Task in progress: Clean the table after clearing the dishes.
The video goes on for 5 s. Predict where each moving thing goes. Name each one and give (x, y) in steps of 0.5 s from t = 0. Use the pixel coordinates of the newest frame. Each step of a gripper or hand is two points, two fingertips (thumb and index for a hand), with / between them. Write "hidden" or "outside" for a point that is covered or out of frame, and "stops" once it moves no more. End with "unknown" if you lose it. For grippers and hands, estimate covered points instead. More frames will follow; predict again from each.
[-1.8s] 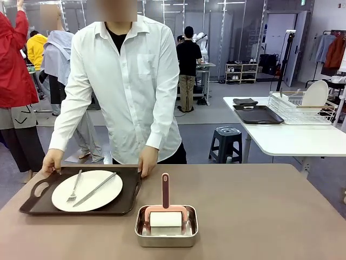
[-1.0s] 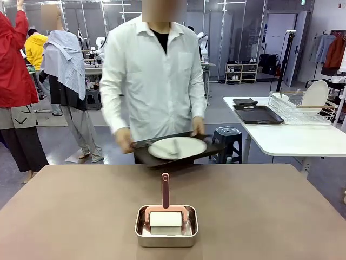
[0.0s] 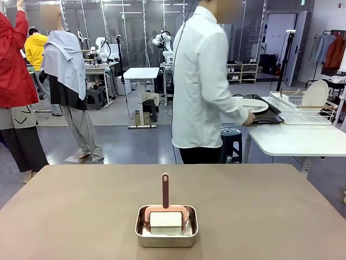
dark brown serving tray: (251, 107) (255, 110) (258, 113) stops
white plate: (250, 106) (252, 108) (256, 111) stops
metal fork: (243, 107) (246, 109) (251, 113) (254, 114) (254, 114) (255, 114) (256, 90) (262, 81) stops
metal table knife: (247, 106) (251, 109) (254, 112) stops
dark gray cloth: (245, 102) (245, 102) (245, 102) (245, 102) (245, 102) (242, 101) (253, 84) (261, 82) stops
hand on the left: (254, 116)/(251, 122) (257, 115)/(255, 121) (257, 116)/(255, 122) (255, 115)/(252, 120) (259, 110)/(258, 114) (259, 113)/(256, 116) (259, 92)/(260, 95) (256, 81)/(257, 85) (255, 80)/(256, 84) stops
hand on the right: outside outside outside outside outside outside (250, 79)/(253, 82) (254, 76)/(259, 79) stops
robot's left gripper: outside (62, 146)/(53, 156) (104, 169)/(95, 170) (102, 167)/(92, 168) (119, 168)/(114, 162) (154, 164)/(155, 152) (164, 169)/(168, 157) (162, 178)/(166, 167) (162, 186)/(165, 176) (163, 193)/(166, 183) (165, 194)/(167, 187)

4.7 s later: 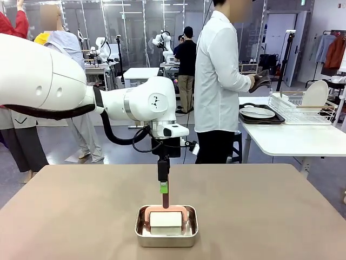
metal fork: (262, 80) (260, 82) (258, 84) (264, 87) (272, 91) (280, 94) (282, 100) stops
metal table knife: (256, 113) (256, 113) (256, 113) (256, 113) (256, 113) (256, 113) (256, 113) (257, 108) (260, 88) (263, 82) (261, 80)
pink lint roller: (166, 207) (166, 207) (166, 207) (154, 192) (140, 172) (125, 153) (117, 167) (119, 164) (118, 178) (114, 187) (111, 194)
dark gray cloth: (260, 81) (258, 83) (256, 86) (251, 87) (247, 87) (242, 88) (246, 90) (249, 90) (255, 85) (260, 81) (259, 79)
hand on the left: (254, 79)/(254, 83) (252, 80)/(252, 84) (251, 81)/(251, 85) (259, 82)/(258, 87) (269, 84)/(268, 89) (278, 86)/(278, 90) (258, 109)/(255, 113) (260, 105)/(257, 109) (262, 86)/(262, 90) (259, 81)/(258, 86) (258, 81)/(257, 86)
robot's left gripper: (164, 193)/(167, 184) (165, 194)/(166, 189) (166, 194)/(166, 193) (166, 193)/(166, 192) (157, 155)/(155, 154) (118, 142)/(114, 142) (112, 154)/(107, 155) (114, 154)/(110, 155) (112, 168)/(107, 170) (106, 176)/(102, 179) (103, 186)/(100, 189)

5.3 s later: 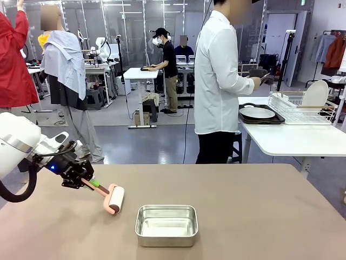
white plate: (257, 113) (257, 113) (257, 113) (257, 113) (257, 113) (257, 113) (257, 113) (257, 113) (257, 113) (256, 109) (253, 99)
metal table knife: (262, 79) (262, 80) (262, 82) (261, 80) (265, 77) (275, 83) (279, 94) stops
pink lint roller: (107, 196) (85, 194) (63, 193) (43, 192) (32, 180) (31, 168) (32, 174) (41, 170) (85, 155) (120, 153) (140, 170)
dark gray cloth: (258, 76) (258, 78) (258, 80) (257, 79) (254, 79) (248, 84) (245, 87) (243, 88) (245, 90) (251, 92) (261, 96)
hand on the left: (260, 80)/(259, 84) (259, 81)/(258, 85) (257, 81)/(256, 86) (255, 82)/(254, 86) (262, 80)/(262, 84) (278, 81)/(279, 85) (280, 87)/(280, 92) (275, 92)/(277, 96) (266, 105)/(267, 110) (259, 108)/(259, 113) (255, 95)/(252, 101)
hand on the right: outside outside outside outside (251, 74)/(256, 75) outside outside outside outside outside (250, 89)/(254, 93)
robot's left gripper: (98, 186)/(95, 189) (80, 185)/(76, 188) (57, 183)/(52, 184) (35, 180)/(30, 182) (27, 172)/(22, 173) (24, 158)/(19, 158) (26, 163)/(21, 163) (26, 162)/(21, 163) (79, 142)/(76, 140) (121, 140)/(121, 137) (138, 160)/(139, 156)

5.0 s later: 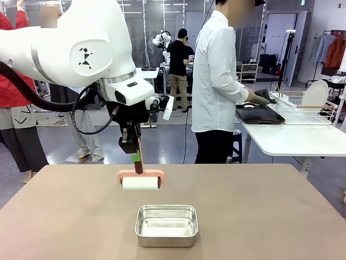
white plate: (253, 99) (261, 102) (265, 103) (282, 94) (298, 85) (307, 84) (307, 95) (309, 98) stops
pink lint roller: (140, 170) (138, 168) (162, 197) (165, 201) (168, 205) (170, 207) stops
dark gray cloth: (261, 96) (256, 92) (252, 97) (250, 96) (249, 94) (246, 93) (242, 94) (244, 96) (246, 100) stops
hand on the left: (255, 95)/(252, 101) (257, 99)/(255, 103) (264, 100)/(259, 104) (282, 88)/(279, 93) (300, 76)/(299, 81) (313, 72)/(311, 78) (316, 82)/(314, 88) (294, 99)/(291, 106) (254, 123)/(251, 128) (240, 129)/(234, 133) (231, 131)/(225, 134)
hand on the right: (250, 89)/(254, 93) (247, 84)/(250, 88) outside outside outside outside outside outside (241, 90)/(243, 95) outside outside
robot's left gripper: (138, 160)/(139, 156) (136, 158)/(137, 154) (160, 183)/(161, 178) (172, 193)/(172, 189) (171, 195)/(171, 192) (169, 195)/(169, 190) (166, 188)/(166, 179) (166, 187)/(167, 177) (166, 188)/(167, 177) (166, 186)/(166, 176) (146, 138)/(139, 138)

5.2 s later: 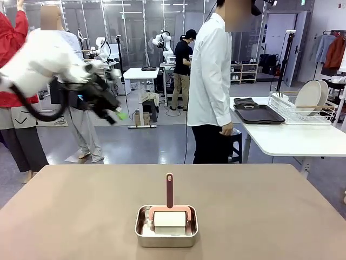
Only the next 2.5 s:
hand on the left: (229, 131)/(223, 134) (198, 137)/(193, 141) (151, 144)/(148, 149) (141, 145)/(139, 151) (148, 149)/(146, 155) (144, 154)/(141, 160)
hand on the right: outside (222, 123)/(222, 130) (208, 138)/(209, 144) (202, 148)/(203, 154) (209, 155)/(211, 162) (204, 159)/(206, 165)
robot's left gripper: (126, 121)/(118, 126) (48, 121)/(37, 135) (12, 126)/(1, 145) (3, 130)/outside stops

